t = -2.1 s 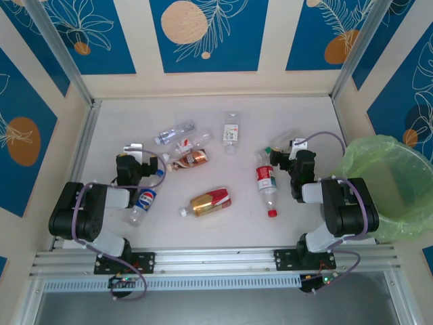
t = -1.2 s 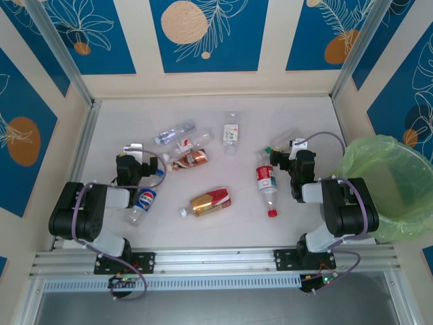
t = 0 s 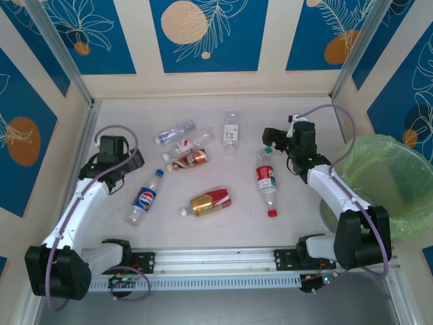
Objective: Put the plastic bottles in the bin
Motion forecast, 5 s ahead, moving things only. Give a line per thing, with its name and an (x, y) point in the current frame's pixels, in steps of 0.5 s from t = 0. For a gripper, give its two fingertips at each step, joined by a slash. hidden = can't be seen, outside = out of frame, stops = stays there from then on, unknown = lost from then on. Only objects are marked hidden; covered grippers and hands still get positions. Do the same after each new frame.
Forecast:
blue-label Pepsi bottle: (144, 200) (151, 200) (158, 200) (161, 200) (160, 196) (166, 184) (187, 170) (214, 158) (222, 154) (235, 149) (255, 143)
robot's left gripper: (110, 168)/(134, 157) (125, 197)/(150, 190) (137, 205)/(162, 204) (147, 207)/(170, 207) (153, 207)/(168, 206) (156, 197)/(169, 198) (190, 177)/(201, 181) (213, 167)/(221, 174) (217, 167)/(224, 174) (217, 162)/(229, 173) (202, 152)/(221, 161)
robot's right gripper: (268, 131)/(291, 135) (261, 131)/(283, 136) (259, 131)/(281, 135) (259, 132)/(282, 136) (260, 133)/(283, 137) (258, 131)/(280, 136) (238, 126)/(255, 129) (223, 127)/(233, 130) (224, 127)/(229, 128) (228, 126)/(232, 127) (257, 116)/(262, 117)

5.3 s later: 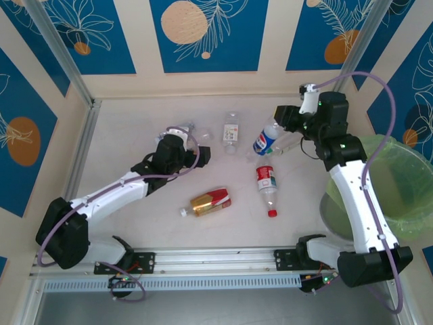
blue-label Pepsi bottle: (267, 139) hidden hidden hidden hidden (382, 181) (380, 191) (377, 200) (374, 210) stops
robot's left gripper: (184, 147)/(207, 149) (185, 146)/(208, 146) (194, 144)/(216, 144) (195, 142)/(217, 142) (196, 142)/(217, 142) (195, 145)/(217, 145) (195, 152)/(217, 155) (183, 164)/(205, 169) (179, 190)/(200, 194) (186, 206)/(205, 217) (193, 207)/(207, 220)
robot's right gripper: (277, 109)/(284, 109) (337, 84)/(348, 84) (399, 99)/(413, 103) (391, 138)/(400, 144) (382, 147)/(406, 172) (369, 134)/(395, 158) (327, 123)/(354, 135) (287, 122)/(310, 124) (273, 123)/(296, 121) (270, 124)/(294, 121) (267, 130)/(291, 125)

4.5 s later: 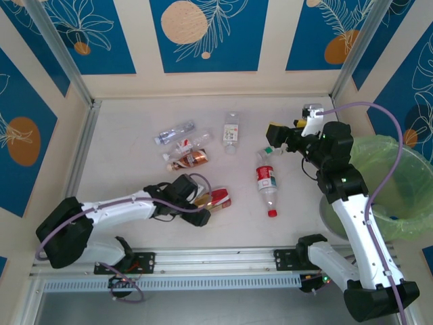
gold and red labelled bottle: (208, 202) (211, 202) (214, 201) (219, 198) (218, 180) (221, 163) (227, 154) (229, 154) (229, 154) (230, 154) (236, 151)
robot's left gripper: (186, 206)/(205, 217) (193, 207)/(207, 220) (196, 206)/(207, 216) (202, 204)/(213, 213) (205, 193)/(216, 198) (210, 178)/(220, 182) (216, 167)/(226, 171) (218, 167)/(228, 173) (217, 169)/(228, 175) (215, 168)/(230, 177) (212, 160)/(228, 173)
robot's right gripper: (270, 124)/(294, 121) (267, 130)/(291, 125) (255, 141)/(276, 135) (256, 141)/(277, 139) (251, 142)/(270, 145) (241, 132)/(254, 143) (229, 136)/(243, 148) (226, 139)/(238, 146) (227, 141)/(237, 147) (227, 141)/(238, 146) (235, 137)/(246, 142)

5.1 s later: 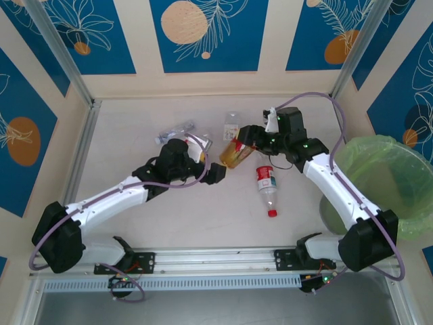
gold and red labelled bottle: (238, 150) (260, 140) (301, 131) (352, 133) (378, 138) hidden hidden hidden hidden hidden hidden
robot's left gripper: (208, 157)/(226, 168) (190, 151)/(213, 154) (192, 145)/(215, 149) (196, 140)/(218, 145) (204, 143)/(225, 149) (212, 138)/(232, 145) (211, 137)/(232, 143) (211, 138)/(231, 144) (210, 139)/(231, 145) (202, 142)/(223, 144) (198, 141)/(220, 144)
robot's right gripper: (239, 136)/(250, 141) (262, 126)/(275, 131) (302, 120)/(319, 124) (345, 115)/(368, 122) (381, 130)/(408, 139) (393, 147)/(415, 159) (384, 164)/(399, 180) (374, 169)/(389, 192) (376, 164)/(392, 191) (375, 159)/(393, 186) (359, 141)/(384, 164)

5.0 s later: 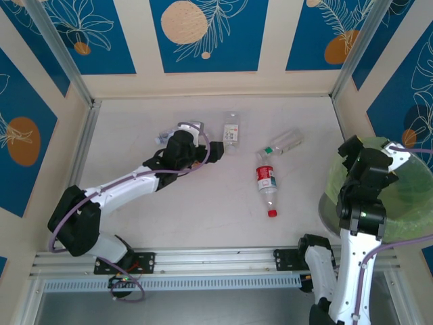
clear bottle with red cap and label: (267, 181) (267, 181) (267, 181) (267, 181) (267, 181) (267, 181) (267, 181) (267, 178) (271, 169) (279, 157) (295, 145)
robot's left gripper: (198, 141)/(220, 144) (181, 146)/(204, 145) (164, 151)/(187, 148) (177, 144)/(199, 147) (193, 154)/(210, 157) (194, 157)/(212, 162) (193, 159)/(212, 165) (193, 158)/(212, 164) (193, 158)/(212, 164) (194, 158)/(212, 165) (198, 160)/(215, 166)
robot's right gripper: (360, 141)/(384, 165) (304, 128)/(329, 135) (259, 134)/(285, 132) (253, 155)/(277, 155) (254, 170)/(278, 170) (252, 175)/(275, 174) (257, 176)/(271, 175) (258, 170)/(270, 169) (260, 158)/(272, 158) (267, 142)/(279, 142) (291, 126)/(303, 128)

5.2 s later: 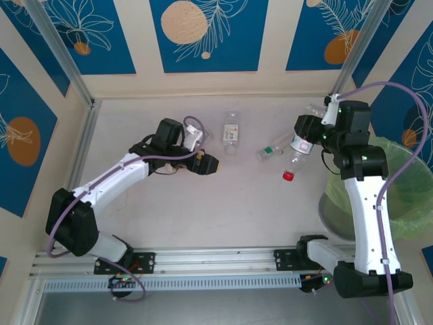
clear bottle with red cap and label: (304, 140) (334, 127) (358, 122) hidden hidden hidden (365, 167) hidden hidden hidden hidden
robot's left gripper: (205, 159)/(219, 166) (215, 161)/(226, 170) (215, 161)/(226, 171) (212, 157)/(223, 168) (211, 156)/(223, 167) (211, 156)/(223, 167) (202, 156)/(219, 166) (185, 159)/(206, 166) (171, 162)/(193, 165) (168, 160)/(189, 164) (168, 163)/(188, 166)
robot's right gripper: (300, 121)/(312, 124) (335, 101)/(348, 106) (376, 110)/(393, 117) (395, 123)/(412, 130) (382, 146)/(400, 156) (377, 147)/(401, 169) (368, 144)/(393, 167) (340, 135)/(369, 151) (321, 130)/(351, 141) (303, 126)/(332, 133) (298, 124)/(327, 131)

